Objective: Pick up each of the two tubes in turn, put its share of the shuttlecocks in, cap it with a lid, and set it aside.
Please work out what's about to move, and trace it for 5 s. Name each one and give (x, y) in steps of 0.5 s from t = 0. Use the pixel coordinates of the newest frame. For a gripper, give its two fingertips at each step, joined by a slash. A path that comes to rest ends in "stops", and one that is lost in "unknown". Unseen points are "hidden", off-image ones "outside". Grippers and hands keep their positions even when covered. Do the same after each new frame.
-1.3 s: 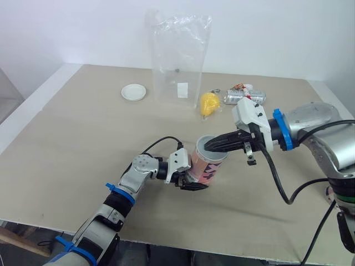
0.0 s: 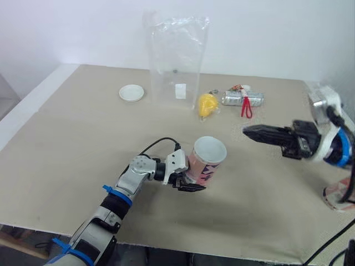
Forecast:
pink shuttlecock tube with white lid: (205, 161) (202, 159) (199, 161) (199, 161) (196, 162) (192, 160) (191, 160) (204, 156) (275, 150) (303, 151) (306, 154)
left gripper: (206, 188)/(201, 163) (203, 187)/(199, 161) (187, 187)/(184, 162) (176, 195)/(173, 169) (179, 193)/(174, 167) (179, 191)/(174, 165) (178, 190)/(173, 164) (179, 189)/(173, 163) (185, 191)/(181, 163) (188, 192)/(185, 165) (189, 192)/(185, 165)
right gripper: (242, 131)/(243, 129) (215, 186)/(224, 170) (205, 192)/(213, 172) (192, 188)/(202, 167) (180, 187)/(191, 166) (175, 184)/(187, 163) (173, 182)/(184, 163) (183, 176)/(195, 160) (243, 160)/(264, 152) (268, 158)/(291, 153) (269, 162)/(294, 156)

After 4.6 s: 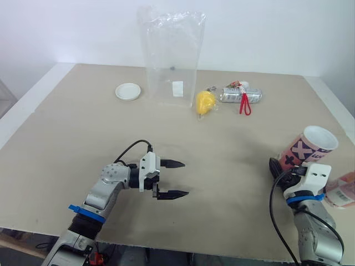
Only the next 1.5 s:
left gripper: (189, 192)/(185, 165) (189, 192)/(185, 165) (184, 188)/(179, 162) (177, 184)/(171, 160)
right gripper: (271, 158)/(294, 154) (269, 162)/(295, 157) (264, 186)/(290, 181) (232, 190)/(250, 171)

